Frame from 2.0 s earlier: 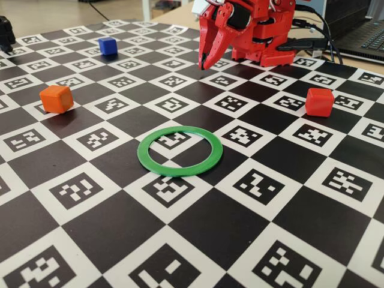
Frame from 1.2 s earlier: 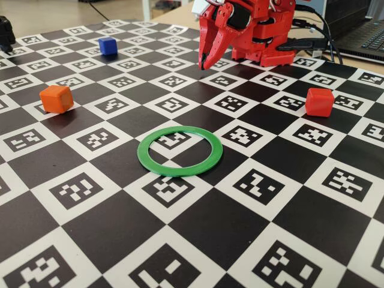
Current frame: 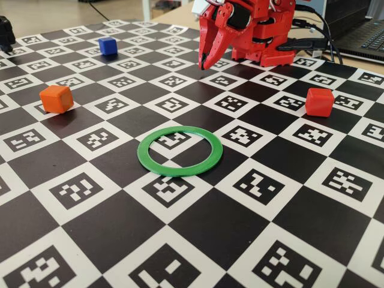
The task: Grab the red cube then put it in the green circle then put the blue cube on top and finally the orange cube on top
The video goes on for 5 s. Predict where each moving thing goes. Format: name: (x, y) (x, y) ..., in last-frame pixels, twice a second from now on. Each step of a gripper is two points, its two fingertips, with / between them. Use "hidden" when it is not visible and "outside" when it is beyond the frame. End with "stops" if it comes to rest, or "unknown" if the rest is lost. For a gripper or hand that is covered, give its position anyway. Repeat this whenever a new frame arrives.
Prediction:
red robot gripper: (205, 69)/(201, 70) (205, 69)/(201, 70) (205, 69)/(201, 70) (205, 69)/(201, 70) (205, 69)/(201, 70) (213, 57)/(209, 58) (238, 44)/(235, 43) (274, 31)/(270, 27) (309, 18)/(305, 12) (319, 55)/(313, 43) (324, 93)/(316, 76)

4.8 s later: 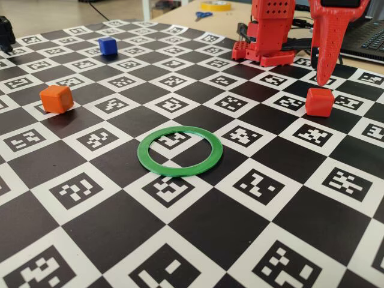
red cube: (320, 102) (320, 102) (320, 102) (320, 102) (319, 102) (317, 100) (306, 73) (277, 53) (241, 68) (206, 99) (190, 117)
red robot gripper: (322, 85)/(314, 69) (326, 106)/(319, 88) (328, 115)/(320, 96) (330, 122)/(322, 102) (326, 119)/(320, 102) (322, 114)/(317, 100) (311, 87)/(307, 72) (277, 66)/(279, 50) (234, 81)/(246, 65) (194, 113)/(215, 95) (175, 132)/(200, 113)

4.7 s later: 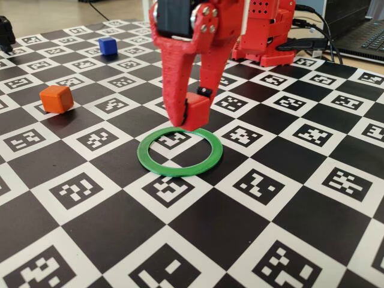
red cube: (193, 112) (188, 121) (184, 130) (180, 137) stops
red robot gripper: (178, 126)/(202, 107) (174, 135)/(198, 116) (169, 144)/(194, 125) (165, 150)/(192, 131) (160, 140)/(193, 122) (155, 131)/(195, 114) (142, 93)/(186, 80) (116, 11)/(159, 10) (98, 11)/(139, 11) (80, 11)/(120, 12) (66, 14)/(105, 15)

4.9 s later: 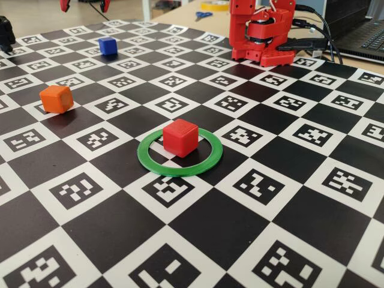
blue cube: (108, 46) (108, 46) (108, 46) (108, 46) (108, 46) (109, 46) (114, 44) (121, 30) (133, 6) (164, 30) (182, 56)
red robot gripper: (65, 11)/(104, 13) (72, 24)/(110, 23) (79, 38)/(115, 34) (86, 49)/(120, 43) (90, 52)/(120, 46) (97, 54)/(120, 48) (106, 53)/(124, 47) (111, 39)/(131, 33) (119, 17)/(145, 10) (149, 43)/(173, 30) (167, 72)/(191, 54)

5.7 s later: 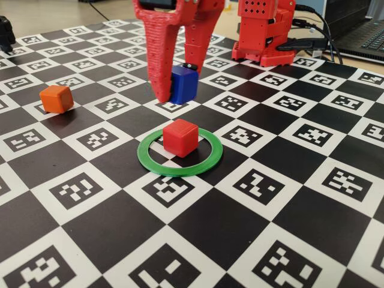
blue cube: (181, 85) (185, 109) (184, 108) (183, 109) (182, 114) stops
red robot gripper: (164, 102)/(190, 82) (170, 126)/(194, 104) (168, 125)/(193, 104) (167, 127)/(192, 105) (158, 126)/(188, 106) (119, 94)/(167, 85) (79, 61)/(146, 64) (37, 31)/(116, 45) (12, 37)/(88, 55) (9, 60)/(78, 76) (14, 78)/(76, 93)

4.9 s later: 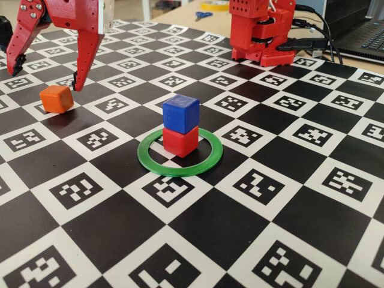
orange cube: (56, 99) (56, 99) (56, 99) (59, 99) (84, 85) (115, 67) (138, 64) (157, 72) (176, 80) (184, 84) (184, 85)
red robot gripper: (13, 76)/(76, 91) (17, 87)/(77, 102) (25, 94)/(76, 105) (41, 99)/(75, 105) (67, 88)/(100, 89) (95, 73)/(130, 69) (118, 72)/(153, 64) (139, 81)/(169, 69) (159, 90)/(186, 74) (168, 94)/(193, 76) (168, 95)/(193, 77)

